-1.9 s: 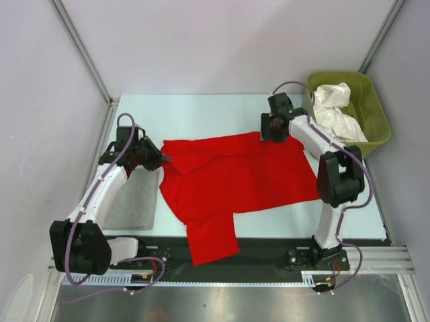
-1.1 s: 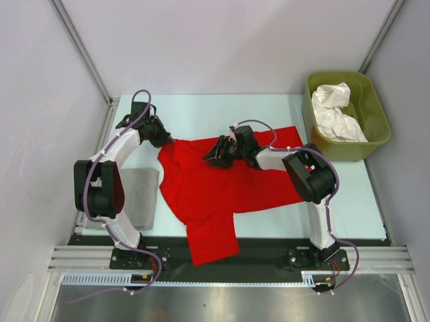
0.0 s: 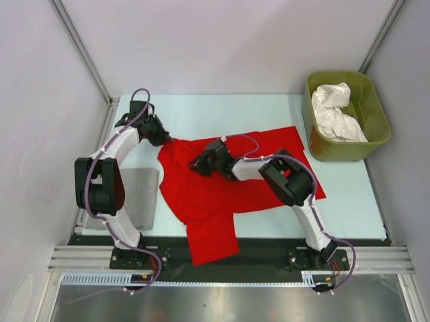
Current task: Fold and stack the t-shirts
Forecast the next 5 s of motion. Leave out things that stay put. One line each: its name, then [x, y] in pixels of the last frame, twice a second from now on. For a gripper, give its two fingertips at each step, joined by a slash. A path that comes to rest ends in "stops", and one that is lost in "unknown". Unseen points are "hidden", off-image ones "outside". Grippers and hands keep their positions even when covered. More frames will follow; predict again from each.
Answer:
robot's left gripper: [172, 140]/[172, 140] [172, 143]/[172, 143] [171, 145]/[171, 145] [171, 146]/[171, 146] [170, 159]/[170, 159] [176, 180]/[176, 180] [180, 185]/[180, 185] [182, 192]/[182, 192] [173, 197]/[182, 192] [155, 149]/[168, 144] [158, 143]/[169, 140]
robot's right gripper: [189, 165]/[191, 168] [190, 165]/[192, 168] [191, 166]/[193, 168] [192, 163]/[192, 163] [198, 164]/[198, 164] [208, 172]/[208, 172] [214, 174]/[214, 174] [217, 174]/[217, 174] [219, 177]/[221, 178] [234, 155]/[240, 158] [240, 144]/[247, 148]

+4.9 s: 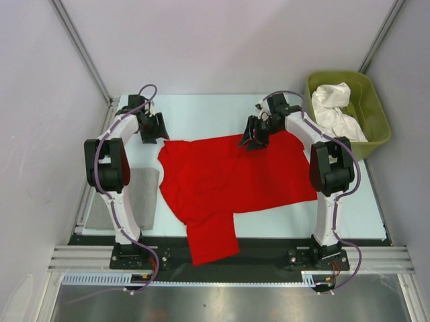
red t-shirt: [232, 184] [232, 184] [232, 184] [232, 184] [231, 183] [225, 181] [224, 180] [224, 180] [225, 178] [226, 167] [226, 166]
robot's left gripper: [157, 142]/[169, 139] [164, 148]/[169, 147] [160, 149]/[160, 149] [160, 147]/[169, 143] [165, 149]/[169, 147] [155, 146]/[155, 146] [156, 145]/[156, 145] [156, 144]/[156, 144] [157, 144]/[157, 144] [160, 128]/[160, 128] [145, 129]/[156, 124]
robot's right gripper: [239, 146]/[246, 150] [257, 132]/[262, 135] [279, 128]/[284, 129] [282, 128]/[287, 130] [282, 129]/[286, 130] [282, 123]/[287, 125] [283, 127]/[290, 128] [283, 125]/[284, 125] [290, 122]/[290, 122] [291, 114]/[291, 114] [287, 105]/[297, 108]

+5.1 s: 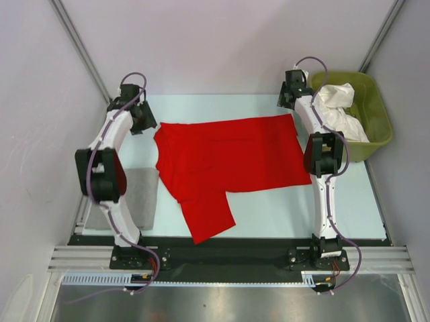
robot's left gripper: [144, 132]/[155, 127] [172, 196]/[184, 193] [183, 219]/[191, 217] [182, 219]/[189, 217] [179, 221]/[187, 219] [184, 221]/[186, 220] [187, 213]/[187, 213] [196, 201]/[196, 201] [197, 194]/[197, 194] stops
robot's right gripper: [283, 105]/[295, 107] [244, 130]/[259, 130] [257, 156]/[273, 157] [276, 159]/[291, 163] [281, 163]/[296, 168] [282, 168]/[297, 174] [283, 175]/[298, 181] [305, 177]/[311, 184] [312, 179]/[316, 184] [312, 176]/[317, 182] [313, 181]/[314, 182]

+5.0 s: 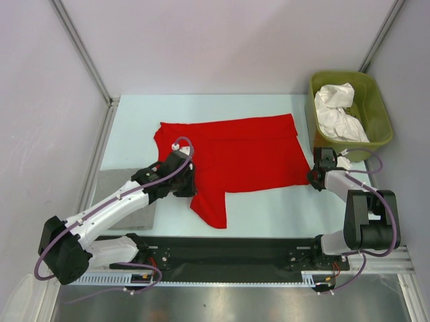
red t-shirt: [229, 160] [228, 160] [230, 154] [230, 146] [226, 143] stops
robot's left gripper: [197, 192]/[197, 192] [196, 183]/[196, 183] [194, 164]/[194, 164] [184, 138]/[184, 138] [178, 125]/[178, 125] [178, 128]/[178, 128] [179, 126]/[179, 126] [163, 129]/[171, 125] [172, 143]/[177, 141] [179, 146]/[181, 145] [179, 145]/[182, 143]
robot's right gripper: [313, 181]/[314, 182] [313, 178]/[313, 178] [310, 163]/[310, 163] [308, 145]/[308, 145] [304, 134]/[304, 134] [302, 134]/[302, 134] [301, 130]/[302, 130] [295, 129]/[304, 131] [255, 134]/[265, 137] [212, 146]/[215, 149] [207, 147]/[212, 152]

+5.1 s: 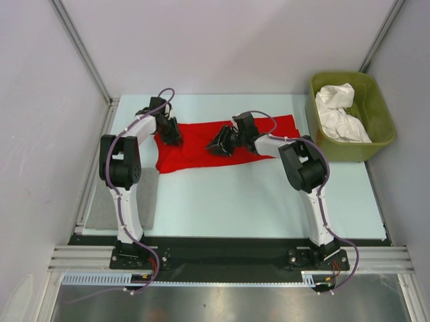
robot's left gripper: [179, 145]/[183, 143] [181, 146]/[182, 146] [179, 145]/[179, 145] [177, 142]/[177, 142] [173, 143]/[173, 143] [170, 147]/[170, 147] [170, 144]/[170, 144] [160, 153]/[169, 149] [169, 168]/[180, 158] [170, 179]/[177, 165] [169, 170]/[173, 164]
robot's right gripper: [206, 149]/[210, 153] [199, 151]/[203, 155] [193, 157]/[198, 161] [194, 158]/[197, 161] [195, 158]/[195, 158] [201, 157]/[201, 157] [203, 157]/[203, 157] [213, 155]/[219, 159] [248, 151]/[259, 155] [264, 157]/[275, 161] [264, 161]/[276, 166]

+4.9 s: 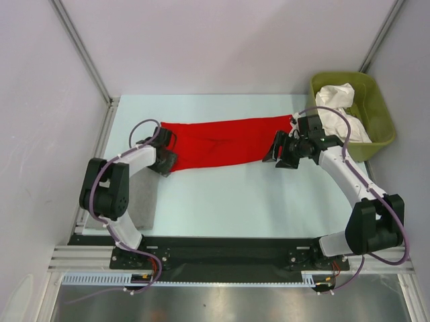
red t-shirt: [227, 143] [227, 139] [206, 135] [199, 134] [199, 134] [200, 134] [207, 140] [214, 150] [221, 159] [228, 168] [228, 168]
robot's left gripper: [169, 172]/[174, 163] [167, 150]/[167, 150] [140, 128]/[140, 128] [132, 131]/[141, 122] [136, 140]/[146, 130] [134, 134]/[145, 124] [138, 135]/[148, 126] [161, 144]/[170, 135] [171, 131]/[179, 123] [176, 130]/[183, 122] [181, 121]/[184, 117]
robot's right gripper: [264, 160]/[276, 165] [261, 156]/[273, 161] [263, 122]/[274, 126] [265, 122]/[272, 124] [265, 129]/[268, 130] [267, 135]/[267, 135] [281, 160]/[281, 160] [278, 213]/[278, 213] [264, 183]/[276, 187] [247, 124]/[257, 129] [226, 112]/[231, 116]

